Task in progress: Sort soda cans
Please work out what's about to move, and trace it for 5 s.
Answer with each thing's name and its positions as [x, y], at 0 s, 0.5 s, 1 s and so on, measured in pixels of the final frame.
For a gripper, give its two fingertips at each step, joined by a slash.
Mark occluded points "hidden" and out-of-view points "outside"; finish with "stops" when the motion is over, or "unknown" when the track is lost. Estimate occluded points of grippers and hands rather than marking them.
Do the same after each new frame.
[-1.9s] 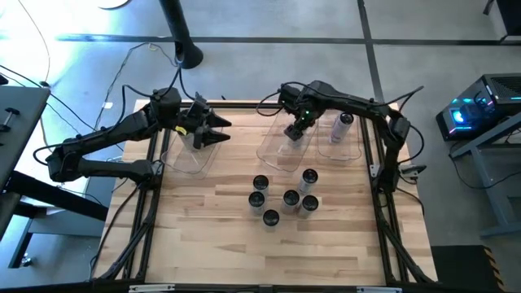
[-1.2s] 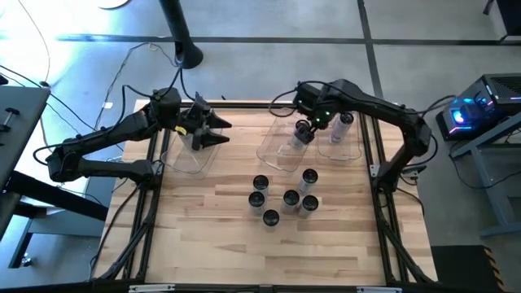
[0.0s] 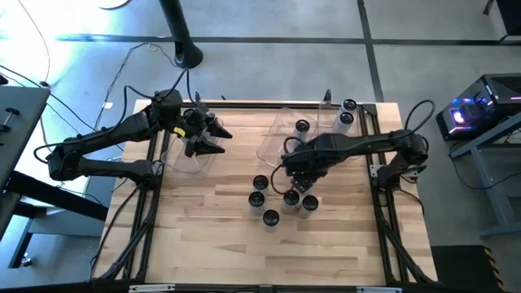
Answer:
silver can with black lid: [308, 181] [308, 181] [308, 181] [308, 181] [308, 181] [308, 179] [309, 177] hidden hidden [285, 135] [284, 135]
robot's right gripper: [306, 180]/[321, 166] [307, 178]/[320, 163] [305, 183]/[319, 169] [307, 188]/[320, 174] [303, 188]/[316, 175] [305, 183]/[314, 174] [313, 175]/[321, 165] [300, 145]/[309, 136] [284, 137]/[292, 130] stops

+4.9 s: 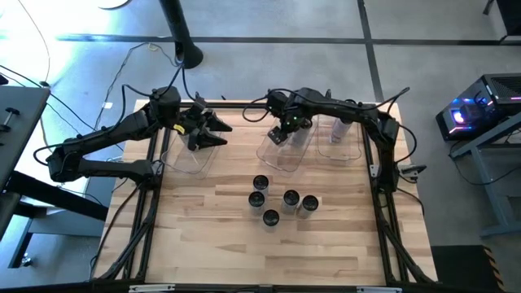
robot's right gripper: [281, 137]/[291, 128] [279, 139]/[290, 132] [278, 139]/[289, 132] [278, 141]/[288, 133] [277, 141]/[292, 130] [269, 130]/[284, 119] [267, 114]/[282, 101] [264, 124]/[277, 108] [260, 149]/[269, 132] [277, 187]/[282, 165] [284, 189]/[291, 165]

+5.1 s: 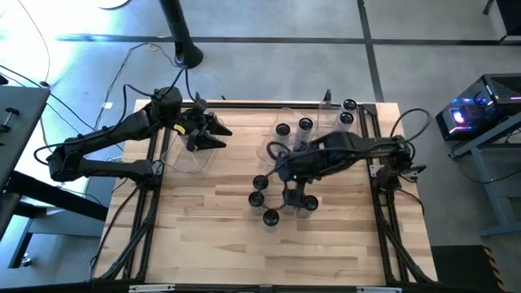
silver can with black lid: [290, 202] [290, 202] [290, 202] hidden hidden hidden hidden hidden hidden hidden [294, 150]
robot's right gripper: [284, 193]/[290, 168] [291, 205]/[294, 180] [290, 209]/[294, 186] [288, 209]/[292, 187] [289, 213]/[293, 192] [290, 207]/[292, 195] [288, 172]/[291, 159] [288, 153]/[291, 140] [290, 157]/[294, 146] [291, 159]/[296, 142] [290, 152]/[295, 134]

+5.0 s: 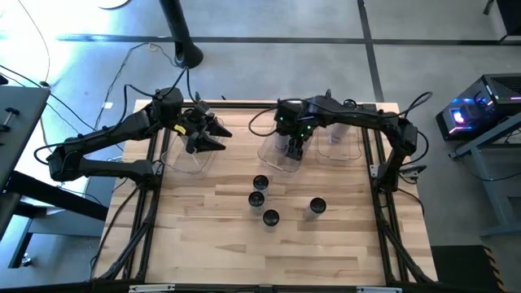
robot's left gripper: [232, 136]/[226, 148] [232, 136]/[225, 148] [232, 136]/[226, 148] [235, 144]/[229, 154] [242, 157]/[235, 171] [250, 183]/[244, 199] [246, 188]/[244, 210] [249, 187]/[247, 210] [259, 192]/[259, 215] [263, 192]/[263, 213] [263, 195]/[263, 209]
robot's right gripper: [290, 152]/[295, 134] [285, 139]/[292, 121] [283, 140]/[290, 122] [280, 155]/[285, 136] [290, 170]/[296, 149] [292, 183]/[302, 160] [289, 184]/[303, 163] [281, 186]/[298, 169] stops

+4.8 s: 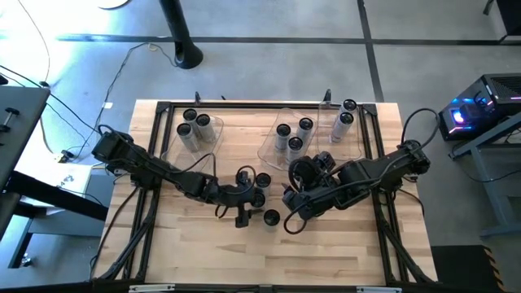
silver can with black lid: [257, 203] [253, 190] [248, 177] [249, 165] [272, 153] [270, 149] [268, 145] [266, 141] [267, 147] [269, 152] [269, 152]
robot's left gripper: [263, 193]/[263, 211] [257, 191]/[257, 205] [245, 180]/[244, 195] [248, 149]/[249, 166] [274, 140]/[276, 154] [289, 123]/[294, 136] [281, 126]/[283, 139] [269, 132]/[271, 145] [272, 140]/[273, 152] [274, 144]/[275, 159] [274, 141]/[275, 157]
robot's right gripper: [283, 184]/[300, 165] [283, 184]/[300, 165] [283, 183]/[299, 164] [284, 171]/[302, 152] [286, 163]/[305, 143] [287, 158]/[305, 136] [292, 146]/[312, 125] [290, 141]/[311, 122] stops

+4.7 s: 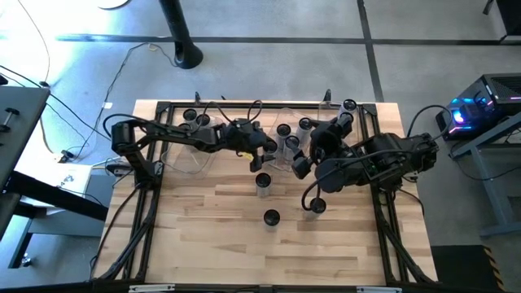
robot's left gripper: [275, 143]/[275, 159] [273, 134]/[275, 151] [265, 135]/[266, 152] [256, 168]/[255, 184] [257, 165]/[257, 183] [256, 170]/[252, 194] [250, 168]/[246, 192] [249, 172]/[243, 195] [249, 172]/[245, 195] [260, 173]/[259, 195] [268, 176]/[266, 197]
robot's right gripper: [288, 141]/[309, 122] [288, 142]/[308, 123] [287, 142]/[308, 123] [287, 144]/[307, 125] [290, 152]/[308, 131] [292, 151]/[311, 130] [292, 144]/[312, 127] stops

